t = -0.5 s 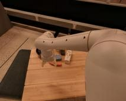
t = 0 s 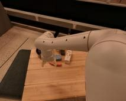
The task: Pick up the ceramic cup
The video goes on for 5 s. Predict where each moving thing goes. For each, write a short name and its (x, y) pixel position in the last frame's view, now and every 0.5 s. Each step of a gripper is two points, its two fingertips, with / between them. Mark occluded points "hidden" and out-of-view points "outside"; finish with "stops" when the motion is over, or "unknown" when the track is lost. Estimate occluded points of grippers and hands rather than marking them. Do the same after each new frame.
robot's right gripper: (44, 67)/(56, 65) (44, 67)/(56, 65) (44, 67)/(56, 65) (44, 67)/(56, 65) (49, 55)/(60, 53) (51, 50)/(62, 48) (59, 47)/(69, 45) (62, 43)/(72, 41) (64, 42)/(74, 41) (65, 42)/(75, 40) (64, 42)/(74, 39)

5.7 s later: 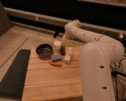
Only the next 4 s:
white ceramic cup: (57, 46) (57, 46) (57, 46) (57, 46) (57, 46) (57, 46) (57, 45) (57, 43) (57, 42)
robot's right gripper: (63, 41)/(71, 38) (60, 42)/(68, 39) (61, 42)/(68, 39) (59, 42)/(67, 38) (58, 43)/(65, 39) (56, 44)/(63, 41) (58, 45)/(61, 43) (59, 43)/(60, 43) (59, 39)/(60, 38)

